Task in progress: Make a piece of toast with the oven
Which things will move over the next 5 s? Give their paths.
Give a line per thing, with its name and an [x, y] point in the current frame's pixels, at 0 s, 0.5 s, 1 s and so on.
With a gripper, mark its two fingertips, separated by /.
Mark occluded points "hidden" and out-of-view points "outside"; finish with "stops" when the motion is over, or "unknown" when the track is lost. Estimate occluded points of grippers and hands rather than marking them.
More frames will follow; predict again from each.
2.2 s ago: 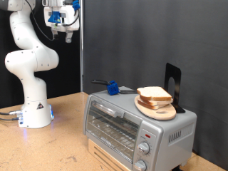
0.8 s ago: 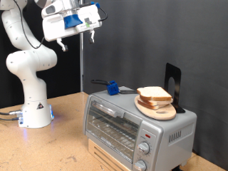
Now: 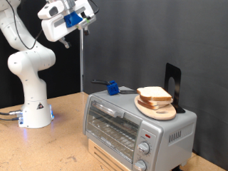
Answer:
glass oven door with handle: [111, 129] [111, 129] [111, 129] [111, 129] [111, 129] [110, 129] [106, 132] [100, 140] [92, 150] [85, 161] [85, 161]
gripper: [70, 46]/[86, 35] [73, 52]/[89, 41] [72, 73]/[90, 62] [74, 82]/[93, 71] [75, 92]/[95, 84] [77, 106]/[97, 99] [70, 116]/[91, 111] [53, 126]/[76, 122] [36, 139]/[61, 139] [32, 156]/[56, 159] [48, 159]/[72, 155]

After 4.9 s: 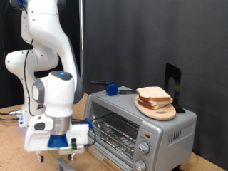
gripper: [43, 161]/[68, 159] [53, 151]/[77, 145] [72, 133]/[91, 118] [76, 115]/[93, 99] [95, 94]/[103, 77] [96, 83]/[102, 71] [108, 69]/[104, 60] [112, 59]/[106, 54] [111, 66]/[109, 60] [113, 79]/[110, 73] [114, 89]/[110, 82]

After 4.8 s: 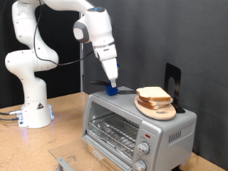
spatula with blue grip block: [113, 88] [113, 88] [113, 88] [114, 88] [117, 83] [116, 74] [109, 71] [99, 74] [91, 78] [87, 82] [87, 85]
gripper: [114, 86]/[110, 80] [114, 92]/[110, 85] [114, 93]/[111, 87] [113, 92]/[111, 88] [115, 88]/[114, 83] [112, 76]/[110, 71] [110, 74]/[111, 69] [91, 79]/[95, 74] [86, 83]/[91, 77] [77, 89]/[83, 83] [80, 88]/[86, 83]

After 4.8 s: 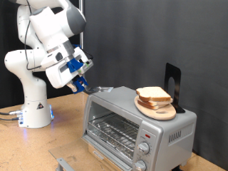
spatula with blue grip block: [84, 85] [92, 86] [100, 87] [107, 87] [109, 86] [110, 85] [112, 86] stops
gripper: [77, 90]/[83, 84] [87, 87]/[93, 82] [95, 90]/[101, 85] [101, 91]/[105, 86] [103, 90]/[108, 85] [103, 89]/[108, 83] [106, 90]/[111, 85] [107, 89]/[111, 84] [106, 90]/[111, 85] stops

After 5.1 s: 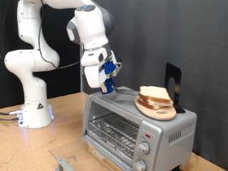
spatula with blue grip block: [113, 87] [113, 82] [113, 82] [118, 83] [121, 85] [124, 87] [128, 89] [131, 89] [133, 90] stops
slice of white bread: [155, 94] [155, 92] [155, 92] [160, 95] [162, 96] [162, 97] [163, 98] [164, 99] [166, 99] [167, 99] [166, 98]
gripper: [106, 91]/[110, 85] [107, 87]/[111, 81] [106, 86]/[110, 81] [111, 86]/[116, 81] [115, 88]/[119, 83] [118, 92]/[123, 87] [122, 92]/[127, 88] [125, 93]/[130, 89] [127, 94]/[132, 90] [128, 94]/[133, 89] [129, 93]/[134, 89]

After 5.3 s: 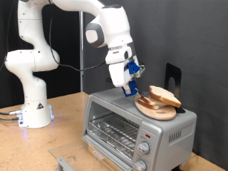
spatula with blue grip block: [134, 89] [132, 89] [131, 90] [131, 89] [133, 90] [135, 91] [137, 93] [140, 95] [140, 95] [140, 92] [140, 85]
slice of white bread: [165, 96] [163, 96] [161, 96] [161, 96] [161, 97] [162, 98] [163, 99] [166, 100] [166, 100] [166, 97] [165, 90]
gripper: [130, 93]/[133, 88] [125, 94]/[129, 90] [124, 95]/[128, 91] [124, 92]/[129, 86] [125, 93]/[130, 87] [128, 95]/[133, 89] [129, 96]/[134, 90] [133, 99]/[138, 93] [134, 99]/[138, 95] [133, 96]/[137, 92] [132, 89]/[137, 85]

